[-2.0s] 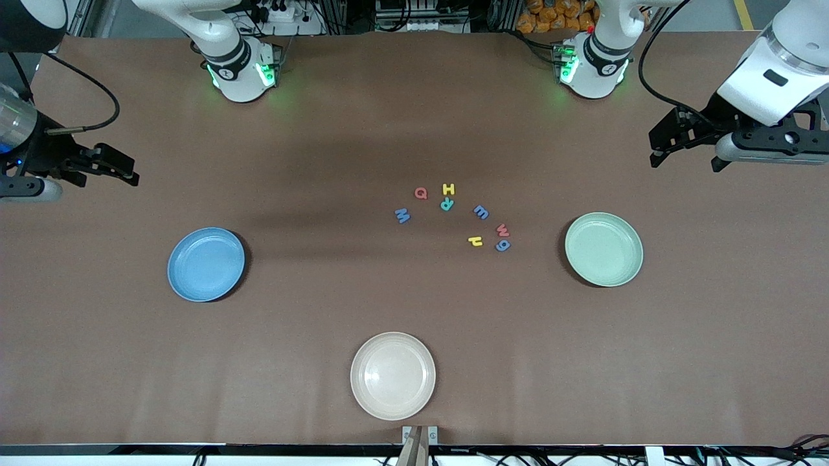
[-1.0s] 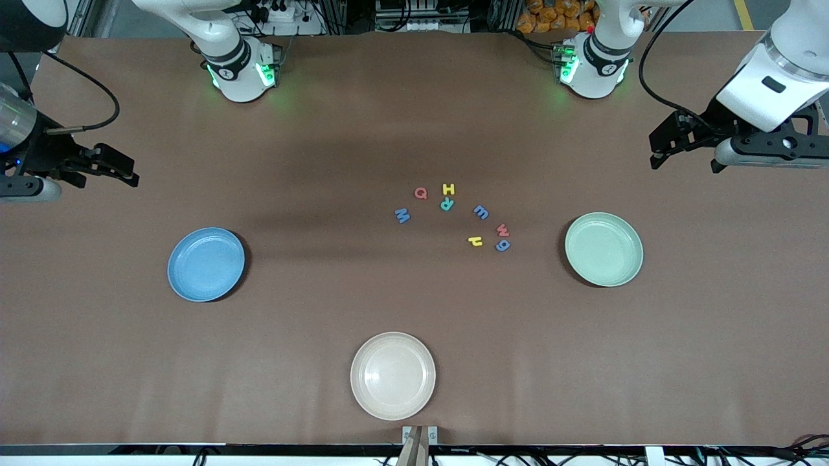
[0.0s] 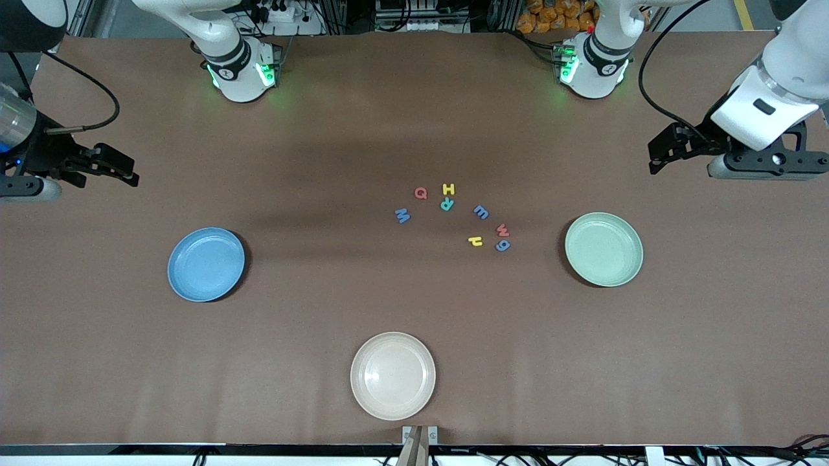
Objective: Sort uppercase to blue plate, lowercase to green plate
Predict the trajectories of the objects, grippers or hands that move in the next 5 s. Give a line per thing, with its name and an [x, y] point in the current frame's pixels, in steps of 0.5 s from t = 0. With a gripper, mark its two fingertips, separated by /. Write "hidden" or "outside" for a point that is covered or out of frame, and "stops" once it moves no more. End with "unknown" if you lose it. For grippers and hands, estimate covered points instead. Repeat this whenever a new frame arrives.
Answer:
robot's left gripper: [654, 171]/[707, 173] [647, 177]/[699, 178] [637, 185]/[686, 186] [620, 199]/[665, 199] [565, 214]/[606, 215] [554, 226]/[594, 224] [548, 231]/[587, 229] [535, 242]/[572, 237] [506, 254]/[541, 246] [487, 260]/[517, 246] [489, 252]/[518, 238]
robot's right gripper: [87, 183]/[136, 182] [86, 183]/[135, 182] [86, 183]/[134, 181] [81, 183]/[130, 182] [77, 184]/[126, 181] [74, 182]/[123, 179] [53, 187]/[105, 185] [58, 189]/[109, 187] [96, 190]/[147, 187] [184, 200]/[231, 197] [253, 210]/[296, 207]

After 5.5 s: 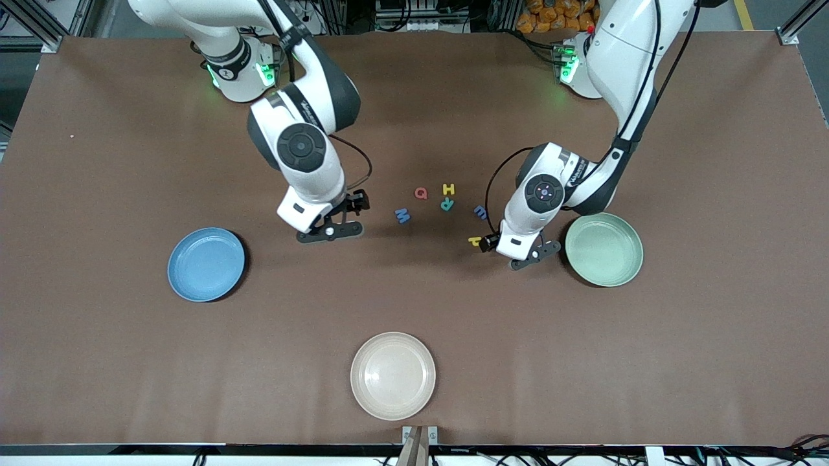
blue letter M: [403, 215] [403, 215] [403, 215] hidden hidden hidden hidden hidden hidden hidden [291, 241]
robot's left gripper: [489, 249]/[518, 235] [489, 248]/[518, 235] [490, 249]/[517, 237] [496, 248]/[508, 242] [498, 250]/[509, 244] [503, 259]/[514, 252] [508, 266]/[519, 259] [511, 266]/[522, 259] [519, 260]/[530, 253] [528, 249]/[541, 243] [543, 235]/[557, 231]
robot's right gripper: [317, 218]/[356, 212] [336, 215]/[371, 208] [360, 212]/[392, 203] [365, 217]/[396, 209] [376, 215]/[404, 208] [380, 214]/[408, 206] [385, 215]/[410, 209] [393, 217]/[407, 213] [382, 227]/[394, 224] [334, 230]/[347, 228] [276, 236]/[290, 234]

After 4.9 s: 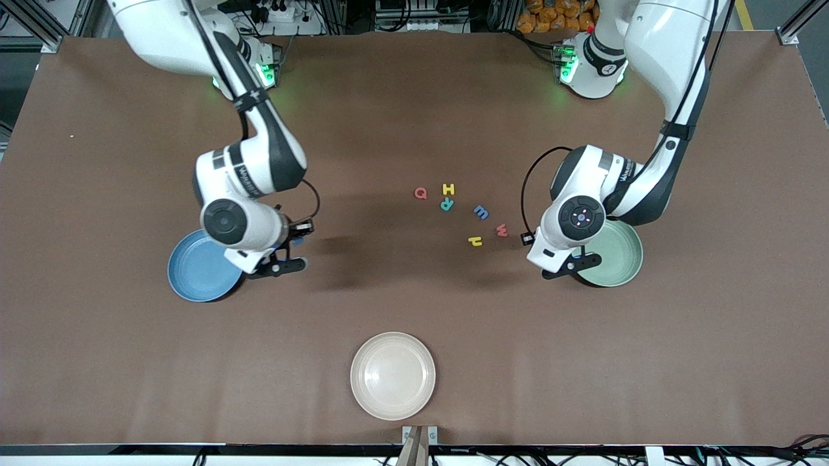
blue letter M: [297, 241] [261, 243] [225, 244] hidden [219, 245] stops
robot's left gripper: [539, 238]/[553, 233] [562, 223]/[577, 221] [583, 213]/[598, 213] [598, 215]/[614, 215] [598, 210]/[625, 210] [588, 210]/[627, 210] [571, 218]/[609, 214] [562, 223]/[599, 216] [546, 230]/[582, 219] [516, 229]/[549, 216] [501, 232]/[532, 220]
robot's right gripper: [285, 235]/[299, 232] [225, 240]/[238, 236] [205, 244]/[218, 239] [206, 251]/[230, 241] [272, 241]/[298, 232] [353, 200]/[380, 196] [406, 162]/[432, 162] [415, 161]/[440, 161] [412, 175]/[434, 176] [411, 182]/[432, 183] [409, 192]/[428, 193]

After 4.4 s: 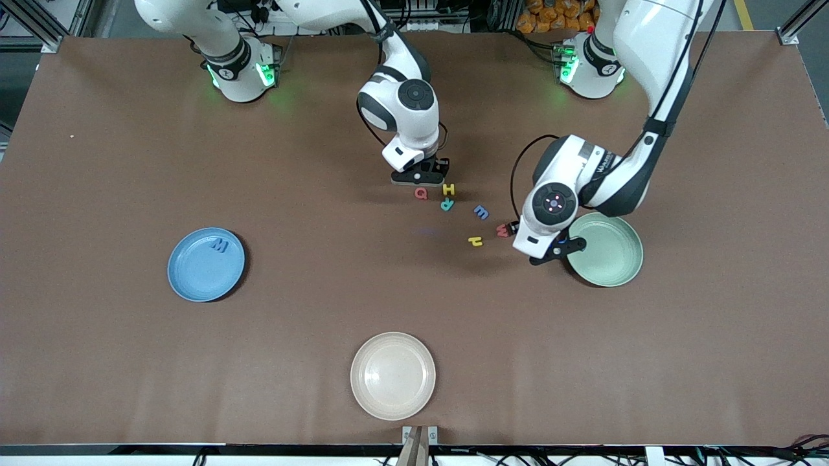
red letter Q: [421, 193] hidden hidden hidden hidden hidden hidden hidden [220, 256] hidden [220, 256]
robot's left gripper: [520, 229]/[554, 217] [503, 231]/[535, 218] [495, 231]/[526, 221] [493, 232]/[524, 223] [491, 232]/[522, 224] [489, 232]/[520, 224] [489, 232]/[519, 224] [490, 233]/[516, 227] [495, 233]/[504, 231] [503, 237]/[512, 235] [528, 234]/[538, 232]
robot's right gripper: [411, 181]/[433, 182] [408, 191]/[428, 192] [410, 194]/[427, 195] [407, 204]/[419, 205] [357, 237]/[369, 237] [272, 245]/[285, 244] [224, 251]/[238, 249] [217, 251]/[231, 249] [204, 252]/[220, 249] [209, 255]/[243, 248] [268, 251]/[304, 247]

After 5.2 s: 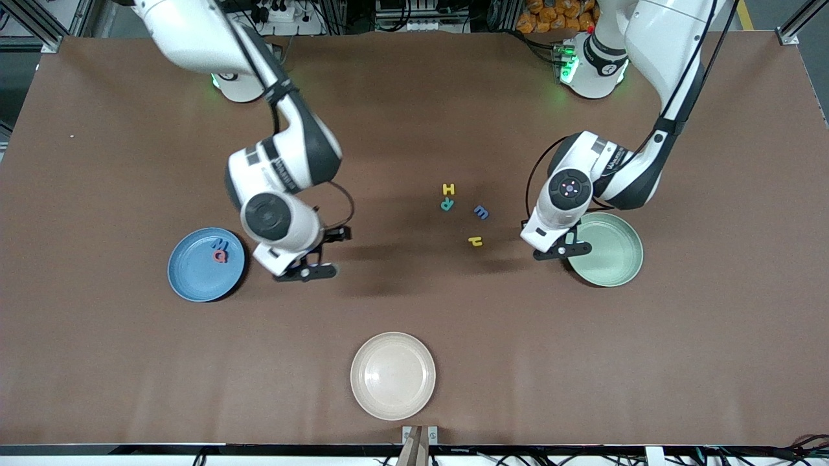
robot's left gripper: [540, 232]/[551, 231] [569, 220]/[580, 220] [585, 221]/[597, 222] [589, 226]/[611, 228] [577, 224]/[616, 228] [556, 233]/[594, 233] [546, 241]/[583, 238] [539, 248]/[576, 242] [528, 249]/[564, 241] [523, 248]/[559, 240] [516, 252]/[550, 243]
robot's right gripper: [301, 241]/[338, 238] [376, 195]/[415, 196] [424, 170]/[461, 171] [434, 177]/[469, 176] [438, 173]/[471, 170] [443, 184]/[475, 179] [438, 190]/[469, 185] [436, 190]/[467, 186] [442, 192]/[459, 190] [443, 196]/[454, 195] [421, 204]/[433, 203]

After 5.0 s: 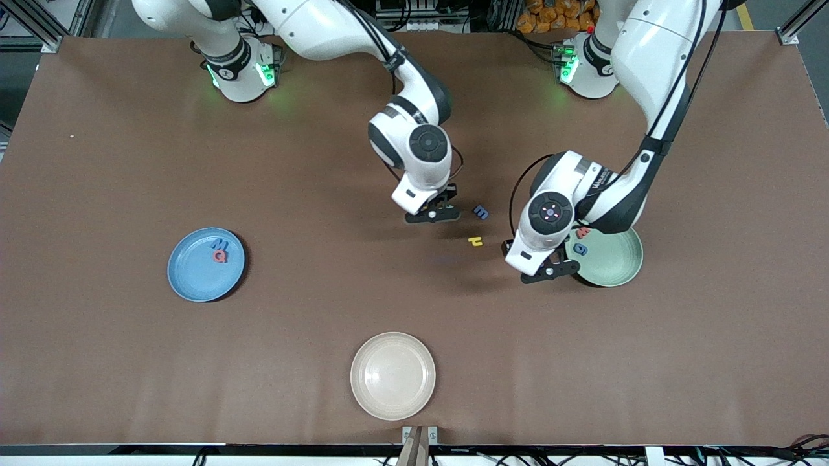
robot's left gripper: [515, 252]/[549, 243] [486, 247]/[519, 237] [480, 248]/[512, 236] [473, 248]/[504, 233] [481, 254]/[509, 234] [461, 246]/[491, 231] [442, 229]/[475, 224] [467, 250]/[500, 249] [455, 237]/[488, 237] [460, 241]/[493, 241] [465, 241]/[481, 242]
robot's right gripper: [420, 205]/[431, 203] [331, 226]/[344, 224] [235, 242]/[247, 240] [215, 250]/[227, 248] [201, 254]/[233, 247] [236, 251]/[270, 248] [259, 246]/[294, 244] [260, 247]/[295, 248] [274, 245]/[309, 245] [278, 244]/[313, 245] [284, 243]/[316, 244]

